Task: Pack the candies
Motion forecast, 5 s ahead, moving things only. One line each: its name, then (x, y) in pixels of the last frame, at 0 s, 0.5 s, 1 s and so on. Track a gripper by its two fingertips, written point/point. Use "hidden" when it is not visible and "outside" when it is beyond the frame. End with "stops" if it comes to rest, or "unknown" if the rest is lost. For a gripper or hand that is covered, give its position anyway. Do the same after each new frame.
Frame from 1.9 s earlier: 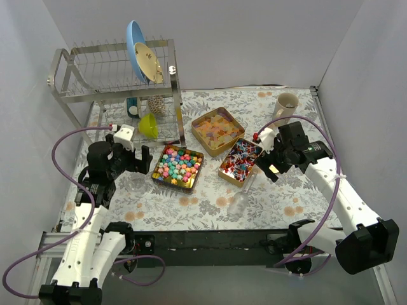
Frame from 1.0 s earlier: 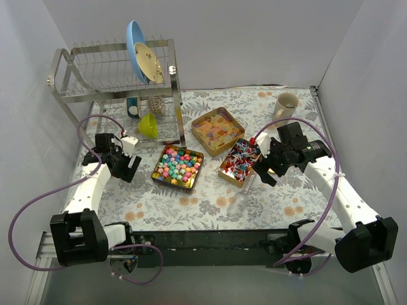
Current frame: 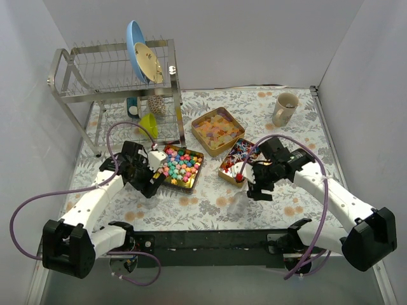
clear plastic scoop: (241, 198) (241, 198) (241, 198) (241, 198) (241, 198) (240, 198) (230, 181) (225, 173) stops
robot's left gripper: (141, 180)/(155, 193) (138, 159)/(157, 172) (138, 142)/(159, 154) (140, 139)/(160, 151) (141, 141)/(162, 153) (145, 140)/(164, 152) (173, 150)/(185, 170) (182, 158)/(185, 175) (197, 155)/(198, 166) (204, 159)/(205, 166) (204, 164)/(205, 166)
robot's right gripper: (254, 199)/(251, 180) (249, 205)/(242, 189) (257, 198)/(252, 186) (259, 197)/(253, 186) (257, 195)/(250, 182) (257, 191)/(257, 191) (247, 178)/(247, 178) (243, 182)/(243, 182) (241, 181)/(241, 181) (239, 183)/(239, 183) (238, 178)/(237, 173)

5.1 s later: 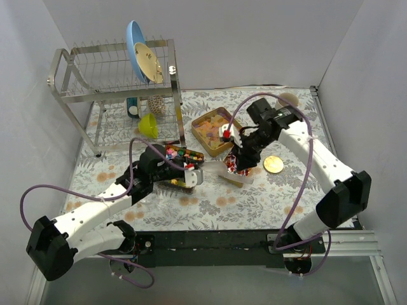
clear plastic scoop: (223, 172) (215, 163) (207, 165) (204, 160) (203, 159) (205, 159) (208, 157) (206, 153) (206, 145) (210, 146) (214, 147)
tin of colorful star candies: (178, 168) (178, 168) (178, 168) (178, 168) (178, 168) (178, 168) (178, 168) (178, 168) (181, 169) (189, 170) (193, 171)
robot's left gripper: (204, 162)/(204, 164) (191, 158)/(192, 159) (189, 168)/(190, 167) (189, 163)/(190, 162) (189, 164)/(190, 163) (190, 163)/(190, 163) (178, 154)/(182, 149) (153, 159)/(160, 159) (145, 170)/(146, 170) (163, 177)/(164, 177) (169, 180)/(170, 179)
robot's right gripper: (237, 170)/(236, 164) (237, 140)/(246, 122) (228, 163)/(228, 141) (223, 171)/(220, 151) (220, 167)/(219, 153) (217, 164)/(217, 154) (223, 164)/(222, 157) (219, 146)/(218, 139) (216, 144)/(215, 138) (221, 145)/(220, 139) (228, 148)/(226, 142)

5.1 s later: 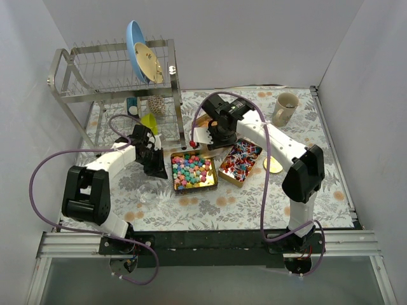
clear plastic scoop: (215, 147) (206, 155) (197, 163) (197, 162) (196, 161) (201, 158) (207, 165) (212, 170) (212, 170) (207, 169) (199, 168)
robot's left gripper: (167, 178)/(167, 177) (166, 178)/(166, 178) (174, 185)/(174, 184) (174, 184)/(174, 183) (177, 171)/(177, 171) (183, 165)/(184, 164) (174, 163)/(174, 162) (164, 175)/(165, 174) (167, 181)/(168, 181) (174, 184)/(174, 183) (177, 183)/(177, 183)
robot's right gripper: (227, 147)/(225, 141) (226, 151)/(223, 145) (223, 155)/(220, 150) (220, 156)/(217, 151) (220, 157)/(218, 151) (203, 159)/(201, 153) (211, 162)/(210, 156) (222, 172)/(221, 166) (223, 175)/(223, 169) (218, 172)/(218, 166) (207, 169)/(208, 164)

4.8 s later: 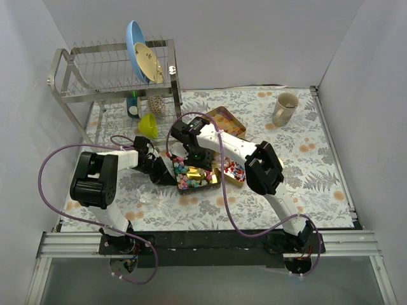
clear plastic scoop: (200, 168) (199, 166) (200, 167) (202, 165) (191, 159) (177, 164) (166, 174) (161, 183) (160, 184) (166, 157) (167, 148)
robot's left gripper: (176, 184)/(177, 183) (177, 183)/(177, 183) (170, 181)/(171, 180) (164, 167)/(165, 166) (145, 159)/(147, 158) (119, 161)/(129, 155) (101, 172)/(110, 164) (99, 175)/(107, 167) (105, 172)/(113, 165) (133, 157)/(138, 155) (148, 154)/(152, 152)
robot's right gripper: (211, 170)/(211, 164) (206, 170)/(207, 165) (205, 172)/(207, 167) (209, 171)/(211, 166) (205, 164)/(206, 158) (190, 169)/(189, 163) (183, 169)/(181, 162) (177, 171)/(173, 165) (179, 164)/(175, 159) (188, 152)/(186, 146) (181, 152)/(179, 146)

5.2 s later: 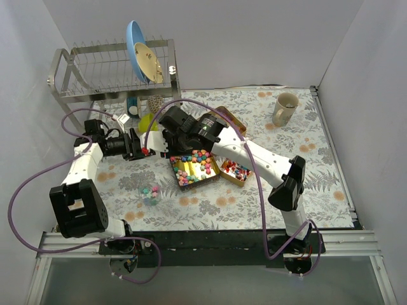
clear plastic scoop: (167, 145) (180, 147) (208, 149) (210, 156) (209, 162) (204, 164) (199, 166) (196, 168) (198, 171) (198, 166) (175, 165)
robot's left gripper: (151, 155)/(156, 153) (158, 152)/(163, 149) (157, 159)/(158, 159) (165, 167)/(165, 167) (166, 174)/(167, 173) (171, 177)/(171, 176) (175, 180)/(176, 179) (176, 180)/(176, 179) (175, 179)/(175, 179) (169, 167)/(171, 165) (144, 165)/(148, 162)
robot's right gripper: (179, 151)/(178, 144) (195, 149)/(196, 142) (219, 149)/(220, 143) (221, 145)/(219, 139) (219, 156)/(216, 150) (220, 157)/(217, 152) (214, 165)/(211, 160) (211, 171)/(209, 166) (211, 177)/(209, 172) (214, 169)/(212, 164) (196, 160)/(193, 154)

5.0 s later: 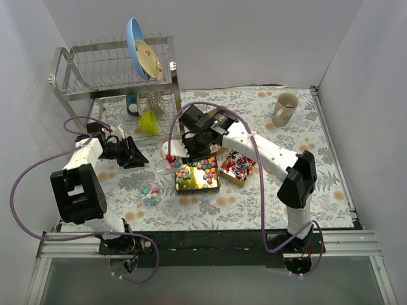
clear plastic scoop: (175, 165) (166, 179) (162, 184) (168, 166) (206, 143) (234, 133) (237, 131) (237, 131) (242, 136) (246, 136) (248, 135)
clear round jar: (151, 194) (151, 194) (151, 194) (152, 194) (152, 194) (152, 194) (159, 198) (170, 206) (191, 205) (197, 207) (199, 208)
robot's left gripper: (144, 165)/(148, 162) (125, 162)/(131, 159) (124, 159)/(130, 155) (130, 154)/(136, 151) (164, 165)/(169, 165) (146, 175)/(153, 179) (148, 181)/(152, 184) (167, 194)/(168, 196) (187, 194)/(188, 196) (190, 194)/(193, 199) (179, 178)/(180, 178)
robot's right gripper: (196, 160)/(193, 154) (187, 168)/(183, 163) (181, 169)/(177, 164) (183, 160)/(178, 155) (255, 132)/(256, 125) (260, 137)/(262, 131) (258, 135)/(260, 129) (259, 136)/(261, 129) (265, 143)/(267, 136) (273, 143)/(275, 137) (271, 142)/(273, 136)

